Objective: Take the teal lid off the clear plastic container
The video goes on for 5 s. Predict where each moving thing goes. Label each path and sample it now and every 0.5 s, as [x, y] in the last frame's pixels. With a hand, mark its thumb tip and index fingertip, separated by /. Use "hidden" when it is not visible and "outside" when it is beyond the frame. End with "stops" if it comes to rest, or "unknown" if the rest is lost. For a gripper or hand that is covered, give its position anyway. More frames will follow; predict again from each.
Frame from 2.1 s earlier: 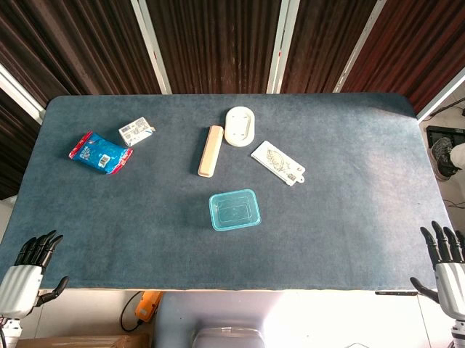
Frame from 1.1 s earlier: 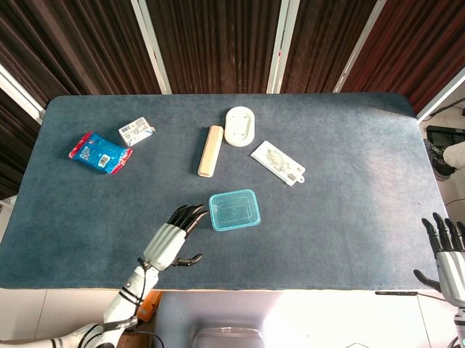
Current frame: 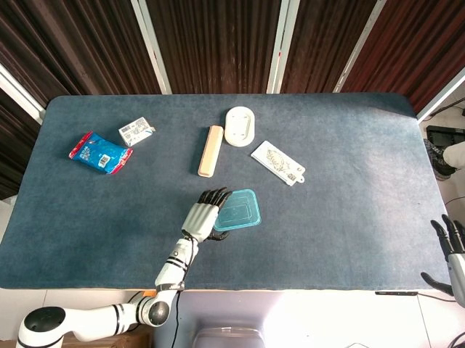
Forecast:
teal lid: [235, 210] [235, 210] [237, 210] [238, 219] [239, 230] [241, 234] stops
clear plastic container: [235, 210] [235, 210] [237, 210] [238, 219] [239, 230] [241, 234] stops
left robot hand: [228, 233]/[232, 192] [231, 231]/[233, 191] [230, 232]/[233, 191] [228, 242]/[236, 200] [226, 252]/[240, 210] [228, 254]/[243, 214] stops
right robot hand: [421, 273]/[432, 221] [428, 275]/[439, 222] [422, 273]/[431, 221] [387, 263]/[383, 213] [336, 254]/[323, 214] [290, 253]/[277, 228] [265, 257]/[253, 239] [260, 257]/[250, 241] [260, 257]/[249, 240] [259, 256]/[251, 239] [260, 254]/[251, 236]

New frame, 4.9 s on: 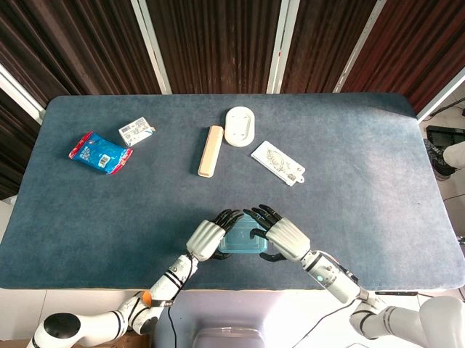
teal lid: [243, 233] [243, 232] [243, 233] [243, 232] [244, 230] [245, 232] [246, 235] [247, 235] [251, 230] [271, 214] [294, 205]
clear plastic container: [242, 234] [242, 233] [242, 233] [243, 232] [244, 231] [245, 233] [247, 239] [250, 245] [254, 249] stops
left robot hand: [230, 254]/[243, 215] [230, 254]/[243, 215] [230, 254]/[242, 215] [228, 254]/[241, 215] [225, 250]/[239, 215] [225, 249]/[239, 218] [225, 252]/[241, 221] [224, 250]/[240, 220] [225, 248]/[241, 219] [217, 243]/[231, 211] [194, 230]/[204, 197]
right robot hand: [260, 254]/[251, 236] [259, 252]/[250, 233] [260, 249]/[251, 230] [261, 247]/[252, 229] [264, 241]/[255, 225] [262, 237]/[254, 225] [259, 235]/[253, 226] [259, 236]/[255, 226] [265, 229]/[261, 219] [287, 215]/[282, 203] [311, 210]/[305, 195]

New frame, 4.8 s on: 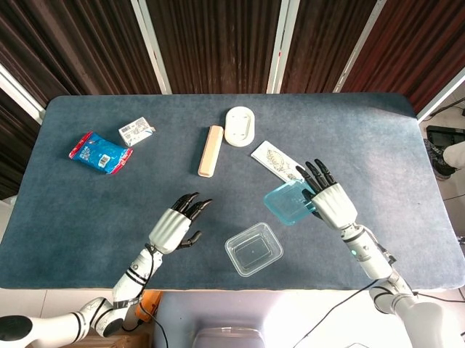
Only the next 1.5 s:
teal lid: [291, 202] [298, 209] [303, 215] [304, 216]
left robot hand: [200, 232]/[211, 200] [185, 227]/[194, 193] [168, 227]/[175, 192] [120, 241]/[122, 204]
right robot hand: [309, 207]/[304, 192] [314, 214]/[308, 200] [323, 225]/[309, 199] [350, 251]/[337, 207]

